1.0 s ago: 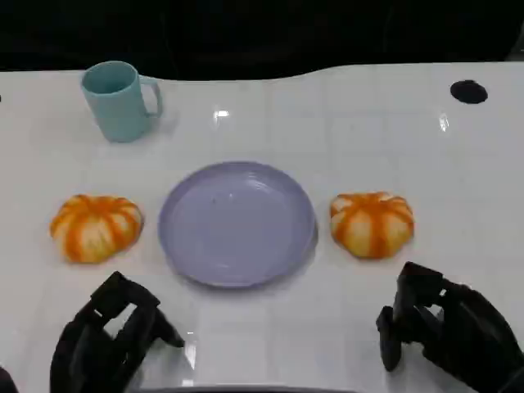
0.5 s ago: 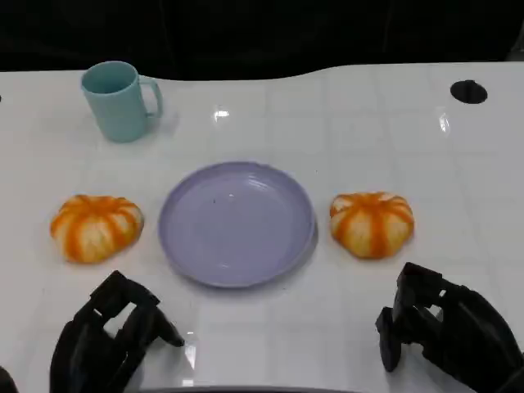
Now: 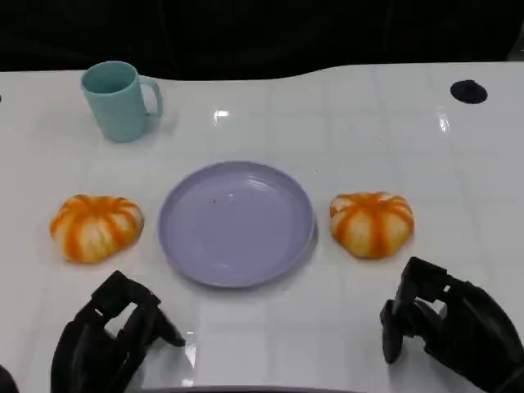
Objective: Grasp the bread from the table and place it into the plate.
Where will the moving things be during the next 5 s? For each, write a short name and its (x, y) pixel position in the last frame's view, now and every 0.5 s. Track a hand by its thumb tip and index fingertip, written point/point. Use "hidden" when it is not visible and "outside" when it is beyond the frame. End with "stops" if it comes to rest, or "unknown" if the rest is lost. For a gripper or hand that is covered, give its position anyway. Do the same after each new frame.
orange-striped bread bun: (372, 224) (372, 224) (372, 224) (372, 224) (372, 224) (371, 224) (370, 225) (372, 225) (358, 188) (297, 170) (253, 175)
left black robot hand: (183, 344)/(155, 308) (185, 343)/(157, 306) (187, 342)/(160, 305) (189, 343)/(162, 305) (190, 344)/(163, 307) (192, 350)/(163, 312) stops
right black robot hand: (391, 361)/(398, 308) (404, 332)/(392, 263) (416, 302)/(387, 219) (413, 281)/(373, 192) (399, 271)/(355, 191) (386, 271)/(345, 201) (374, 263)/(343, 204) (370, 258)/(349, 208) (351, 225)/(342, 172) (295, 210)/(280, 155) (257, 215)/(234, 159)

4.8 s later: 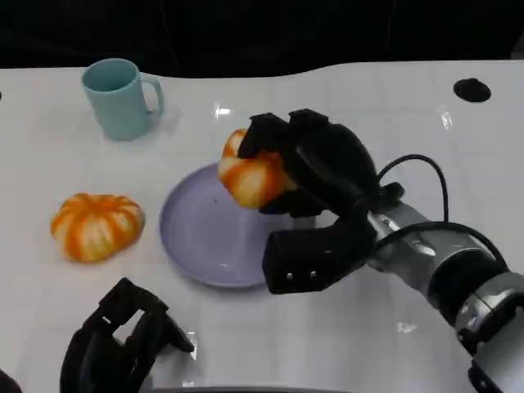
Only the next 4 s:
orange-striped bread bun: (259, 169) (246, 184) (225, 218) (226, 242) stops
left black robot hand: (192, 350)/(163, 313) (198, 351)/(170, 314) (206, 352)/(178, 315) (202, 349)/(175, 313) (200, 348)/(172, 311) (198, 347)/(171, 309) (197, 351)/(169, 312) (193, 355)/(165, 315) (191, 353)/(163, 314)
right black robot hand: (261, 210)/(241, 155) (251, 224)/(224, 164) (238, 234)/(209, 171) (228, 240)/(203, 160) (267, 231)/(238, 161) (312, 240)/(295, 187) (358, 289)/(362, 250) (378, 341)/(388, 294) (385, 364)/(394, 306)

